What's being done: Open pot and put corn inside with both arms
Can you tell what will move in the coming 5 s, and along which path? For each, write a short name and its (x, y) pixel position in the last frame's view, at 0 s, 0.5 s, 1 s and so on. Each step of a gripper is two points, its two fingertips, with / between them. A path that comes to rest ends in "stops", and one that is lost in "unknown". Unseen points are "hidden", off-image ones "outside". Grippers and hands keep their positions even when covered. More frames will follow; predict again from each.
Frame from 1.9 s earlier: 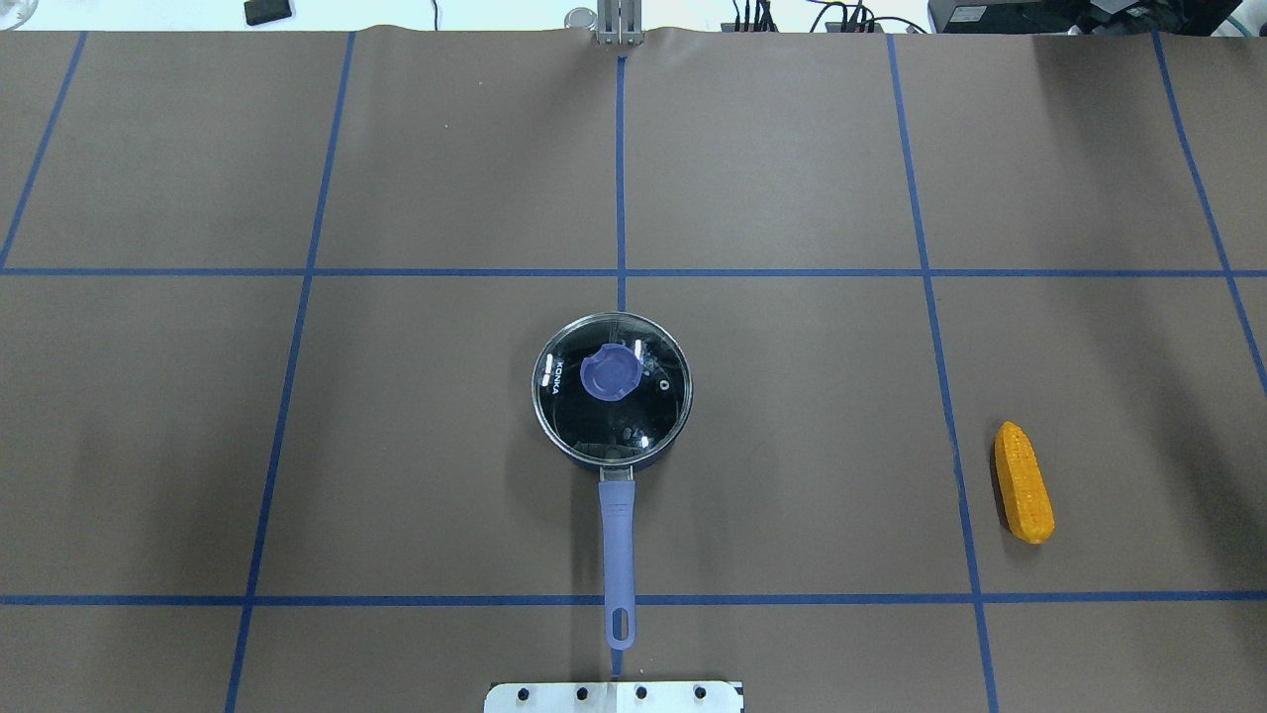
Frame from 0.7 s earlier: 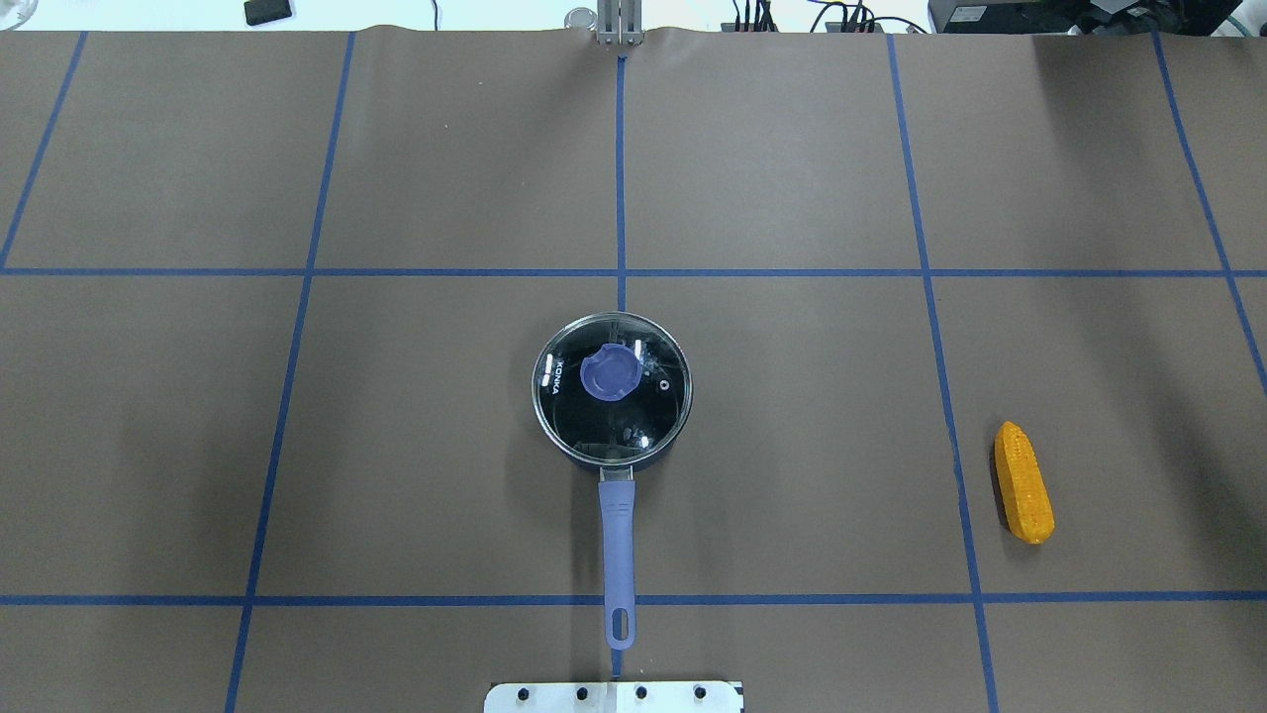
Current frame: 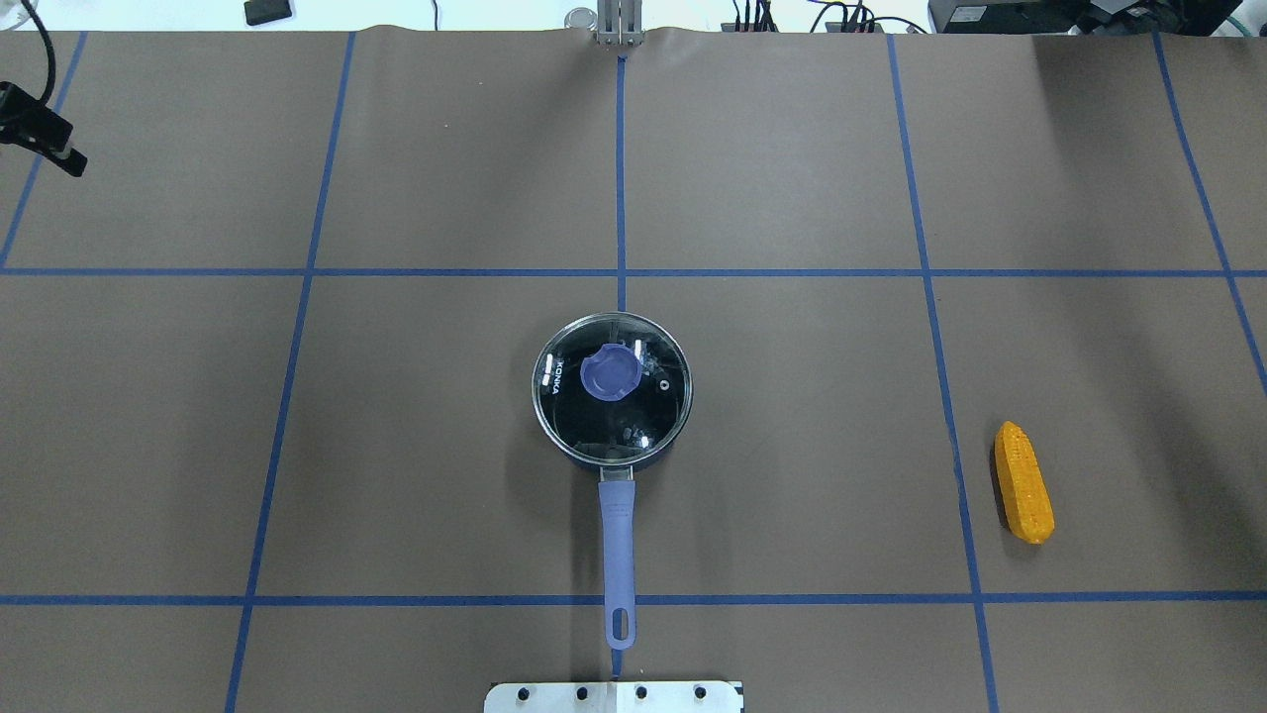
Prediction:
glass lid with blue knob: (612, 386) (612, 386) (612, 386) (612, 386) (612, 386) (612, 386) (612, 386) (613, 386) (615, 386) (617, 383) (582, 335)
robot's left gripper: outside/(75, 172) (123, 154)/(206, 151) (266, 184)/(350, 176) (396, 224)/(483, 215) (476, 282)/(565, 277) (534, 342)/(621, 341) (568, 360)/(651, 361) (574, 373)/(654, 374) (585, 380)/(647, 382) (588, 367)/(647, 369) (555, 320)/(614, 320)
robot's right gripper: outside (1246, 249)/outside (1157, 263)/(1231, 253) (1096, 321)/(1167, 311) (1081, 368)/(1152, 359) (1063, 402)/(1133, 391) (1053, 413)/(1123, 400) (1053, 411)/(1123, 398) (1051, 412)/(1122, 398) (1043, 424)/(1112, 409) (1026, 475)/(1094, 456)

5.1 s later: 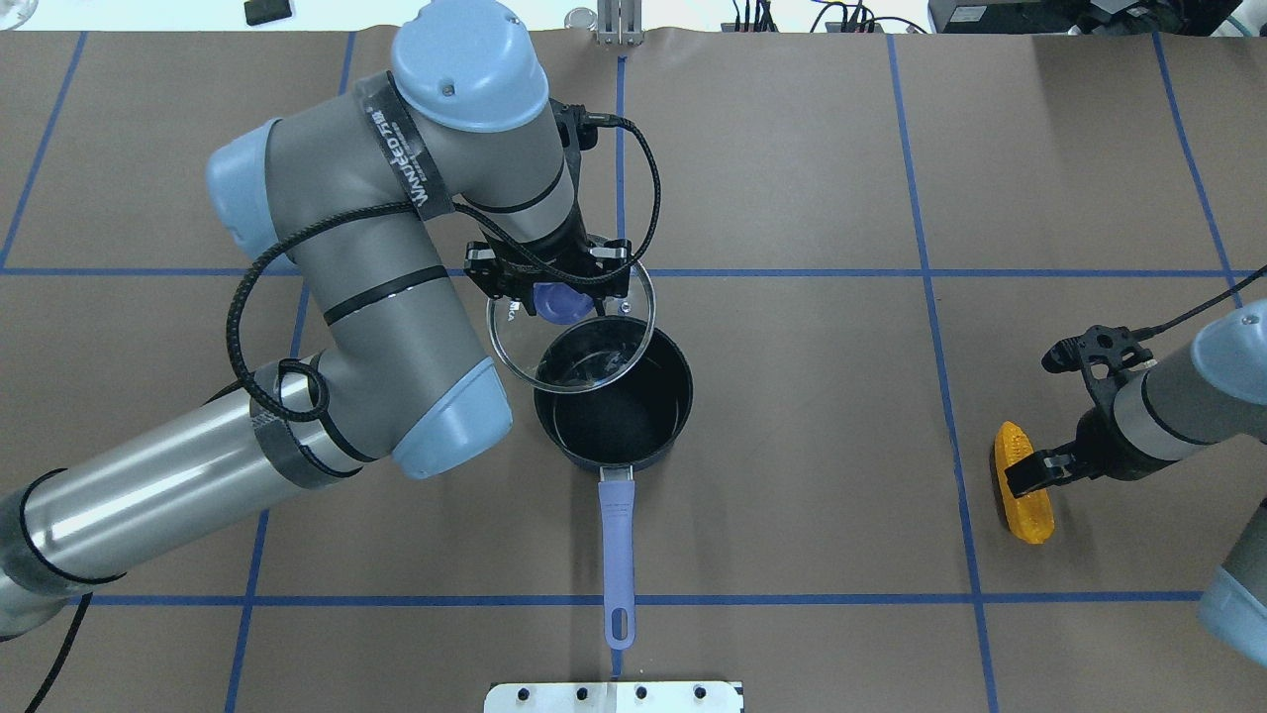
glass lid with blue knob: (570, 319) (517, 289) (503, 287) (472, 283) (441, 279) (370, 288) (295, 291) (222, 293) (206, 295) (203, 301) (202, 309)
yellow corn cob: (1023, 481) (1023, 481) (1023, 481) (1005, 465) (986, 450) (907, 399) (802, 376) (679, 383) (642, 387) (622, 397) (604, 410)
robot's left gripper: (539, 306)/(599, 306) (483, 278)/(543, 280) (468, 276)/(528, 279) (457, 272)/(517, 275) (402, 269)/(462, 276) (333, 276)/(390, 288) (243, 278)/(296, 294) (177, 279)/(225, 296) (169, 280)/(214, 297) (164, 287)/(209, 303) (166, 294)/(210, 309)
robot's right gripper: (1017, 486)/(1086, 468) (998, 501)/(1067, 483) (999, 512)/(1060, 494) (1006, 512)/(1042, 501) (970, 479)/(1001, 470) (885, 426)/(919, 418) (767, 416)/(805, 406) (658, 420)/(696, 408) (627, 417)/(662, 406) (595, 415)/(645, 399) (567, 391)/(646, 368)

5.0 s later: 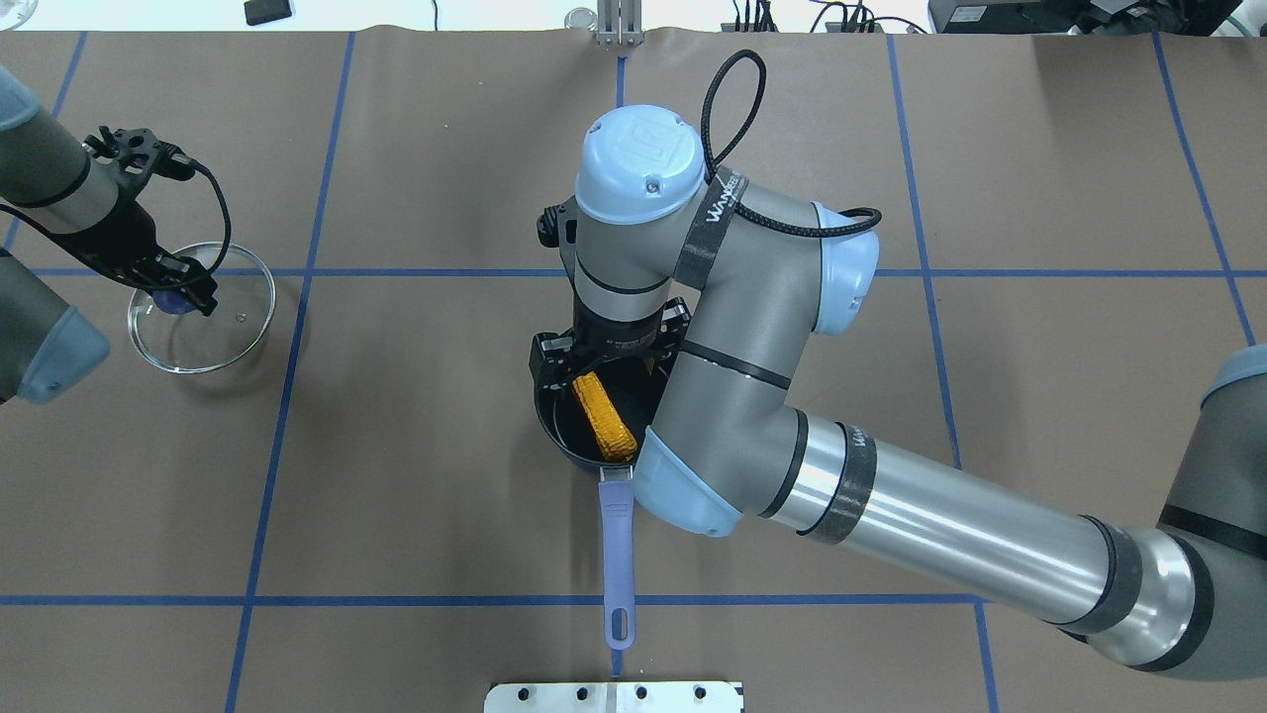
glass lid with blue knob: (202, 309) (207, 317) (211, 326) (215, 333) stops
robot's left gripper: (166, 294)/(210, 309) (181, 312)/(223, 324) (182, 317)/(223, 329) (180, 319)/(221, 330) (163, 309)/(223, 326) (97, 254)/(162, 267) outside/(20, 258) outside outside stops
robot's right gripper: (567, 391)/(646, 368) (569, 380)/(649, 358) (575, 381)/(653, 359) (577, 383)/(655, 360) (590, 356)/(668, 335) (652, 305)/(730, 288) (709, 267)/(786, 250) (799, 223)/(877, 213) (966, 170)/(1046, 153) (1128, 156)/(1215, 134) (1235, 197)/outside

